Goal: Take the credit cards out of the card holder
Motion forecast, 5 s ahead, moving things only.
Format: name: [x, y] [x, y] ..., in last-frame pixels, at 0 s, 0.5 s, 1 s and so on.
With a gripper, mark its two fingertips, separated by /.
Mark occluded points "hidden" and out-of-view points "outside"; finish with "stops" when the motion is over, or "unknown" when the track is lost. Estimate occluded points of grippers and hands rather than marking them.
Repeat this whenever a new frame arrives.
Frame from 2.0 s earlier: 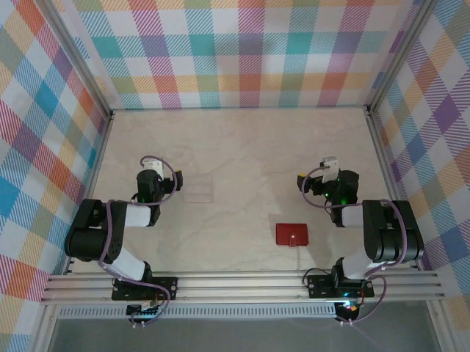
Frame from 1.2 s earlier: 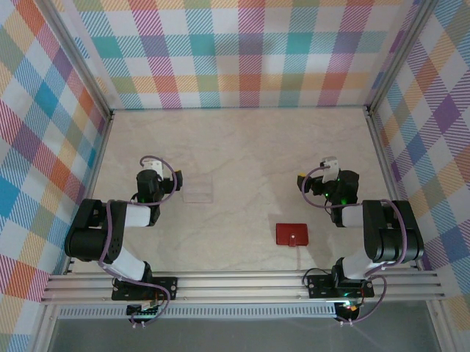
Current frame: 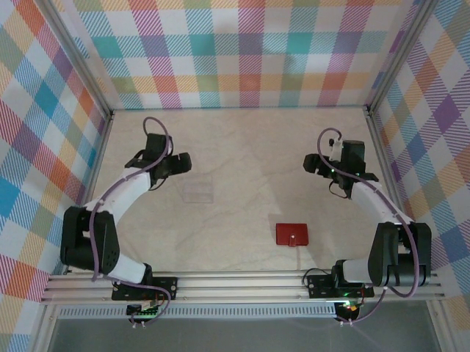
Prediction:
clear plastic tray: [198, 188] [198, 188] [198, 188] [202, 187] [226, 177] [242, 172] stops
red card holder: [292, 234] [292, 234] [292, 234] [292, 234] [292, 234] [292, 234] [292, 234] [292, 234] [290, 233] [271, 226] [246, 218]
robot's left gripper: [163, 166]/[185, 162] [180, 179]/[188, 177] [183, 181]/[187, 180] [186, 180]/[186, 180] [216, 167]/[216, 167] [230, 163]/[230, 163] [228, 166]/[232, 166] [226, 165]/[232, 165] [214, 189]/[222, 189] [203, 195]/[211, 195] [196, 201]/[204, 200]
robot's right gripper: [307, 160]/[326, 164] [305, 172]/[323, 176] [305, 173]/[324, 177] [305, 172]/[324, 177] [305, 173]/[324, 177] [305, 173]/[324, 177] [305, 172]/[324, 177] [298, 185]/[316, 192] [289, 228]/[310, 238] [265, 219]/[286, 225] [235, 219]/[255, 214]

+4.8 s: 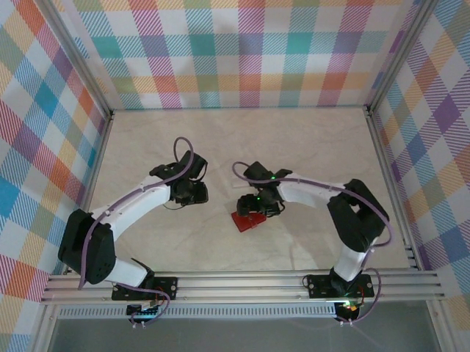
red card holder: [249, 219] [242, 218] [238, 220] [235, 224] stops
robot's left gripper: [194, 198]/[203, 197] [211, 203]/[218, 202] [226, 207]/[232, 206] [222, 222]/[227, 221] [216, 223]/[220, 222] [229, 211]/[229, 211] stops
robot's right gripper: [243, 214]/[264, 213] [245, 218]/[265, 216] [242, 225]/[257, 230] [237, 221]/[249, 223] [237, 219]/[248, 215] [243, 226]/[245, 215] [239, 228]/[239, 218] [235, 226]/[235, 216] [238, 226]/[237, 216] [240, 230]/[239, 220] [239, 230]/[238, 223]

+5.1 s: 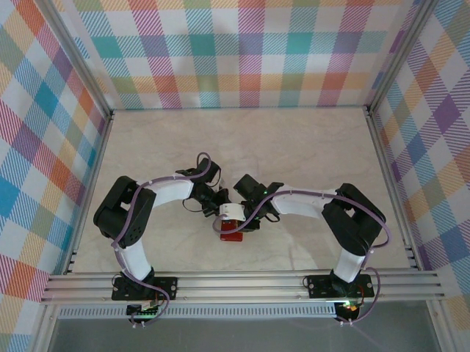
robot's left gripper: [231, 213]/[231, 213] [231, 213]/[231, 213] [230, 214]/[231, 214] [230, 214]/[230, 214] [229, 214]/[230, 214] [223, 206]/[224, 206] [207, 202]/[209, 201] [200, 211]/[205, 209] [203, 214]/[210, 212] [215, 219]/[226, 216] [219, 217]/[232, 213]
robot's right gripper: [238, 228]/[238, 224] [239, 225]/[239, 223] [239, 225]/[239, 224] [239, 226]/[239, 225] [234, 228]/[234, 228] [234, 230]/[238, 219] [228, 217]/[240, 213] [231, 225]/[246, 224] [242, 225]/[246, 225] [242, 224]/[243, 224] [238, 220]/[239, 220]

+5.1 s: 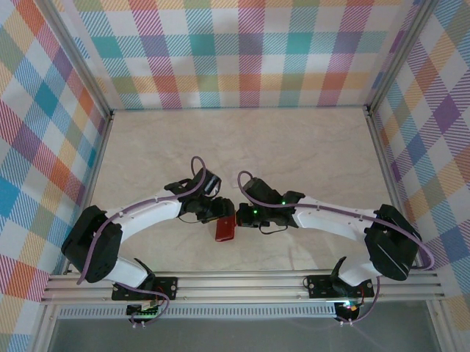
red card holder: [226, 225] [227, 224] [228, 224] [228, 224] [228, 224] [229, 227] [230, 227] [234, 228] stops
robot's left gripper: [219, 217]/[232, 214] [216, 217]/[230, 214] [216, 217]/[228, 214] [218, 217]/[219, 217] [219, 220]/[219, 220] [219, 225]/[219, 225] [207, 228]/[212, 227] [213, 222]/[218, 221] [220, 227]/[223, 227] [219, 227]/[222, 226] [217, 229]/[220, 229]
robot's right gripper: [238, 220]/[238, 220] [236, 217]/[236, 217] [236, 217]/[236, 217] [241, 216]/[242, 216] [239, 213]/[239, 213] [238, 214]/[239, 214] [251, 219]/[251, 219] [262, 225]/[263, 225] [266, 232]/[270, 232] [256, 220]/[266, 219] [244, 223]/[251, 222]

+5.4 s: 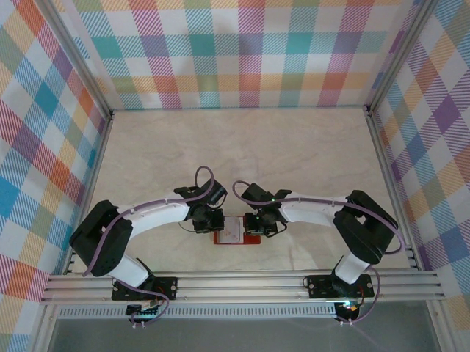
robot's right gripper: [249, 232]/[254, 232] [249, 231]/[253, 231] [237, 224]/[242, 225] [237, 225]/[240, 226] [236, 227]/[238, 228] [236, 227]/[237, 228] [240, 227]/[240, 227] [238, 227]/[241, 228] [237, 226]/[239, 228] [238, 227]/[240, 228] [244, 226]/[245, 226]

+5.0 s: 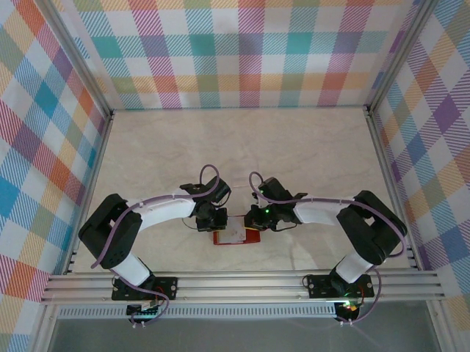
pale patterned credit card: [236, 229] [250, 227] [256, 213] [255, 188] [252, 184] [250, 180] [248, 175] stops
robot's left gripper: [220, 229]/[221, 228] [219, 228]/[222, 228] [217, 223]/[221, 223] [206, 220]/[210, 219] [198, 228]/[202, 226] stops
robot's right gripper: [244, 226]/[245, 226] [251, 224]/[251, 224] [257, 211]/[257, 211] [258, 193]/[258, 193] [251, 174]/[251, 174] [246, 171]/[246, 171] [249, 178]/[249, 178] [247, 172]/[247, 171] [246, 173]/[246, 172] [248, 176]/[248, 176] [246, 167]/[246, 166]

